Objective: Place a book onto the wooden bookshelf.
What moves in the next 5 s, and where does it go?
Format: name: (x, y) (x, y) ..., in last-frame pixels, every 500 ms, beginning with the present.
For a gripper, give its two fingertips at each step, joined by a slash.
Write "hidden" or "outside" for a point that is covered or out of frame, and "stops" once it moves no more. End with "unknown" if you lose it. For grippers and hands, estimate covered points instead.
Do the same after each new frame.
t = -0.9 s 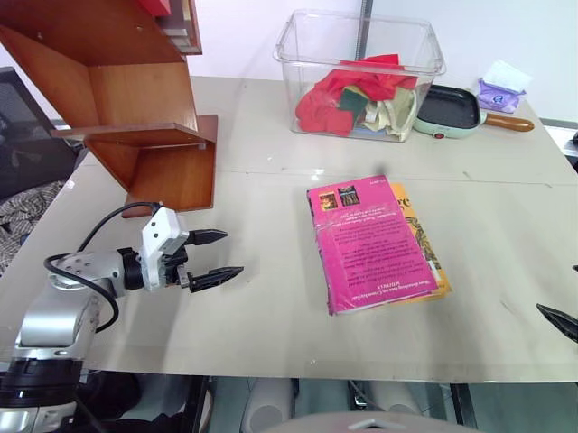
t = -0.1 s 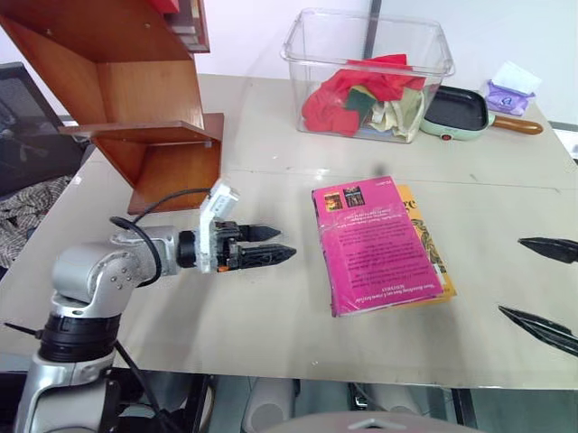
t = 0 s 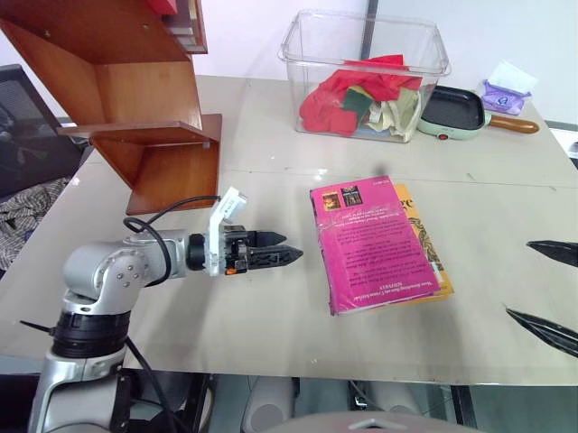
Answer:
pink paperback book: (376, 244) (376, 244) (376, 244) (367, 240) (323, 166) (327, 83) (185, 47) (125, 99) (118, 106) (116, 109) (112, 115)
left gripper: (287, 238)/(303, 253) (311, 246)/(322, 235) (341, 246)/(351, 228) (335, 244)/(342, 232) (301, 185)/(308, 178) (290, 103)/(303, 116) (171, 40)/(176, 60) (113, 84)/(110, 105) (127, 79)/(132, 116) (139, 67)/(152, 121) (302, 173)/(316, 210)
right gripper: (527, 244)/(506, 309) (536, 253)/(515, 320) (535, 256)/(511, 323) (529, 257)/(505, 323) (521, 231)/(496, 295) (499, 196)/(475, 255) (490, 175)/(464, 231) (505, 149)/(477, 215) (514, 144)/(487, 210) (521, 142)/(496, 207) (519, 194)/(493, 241)

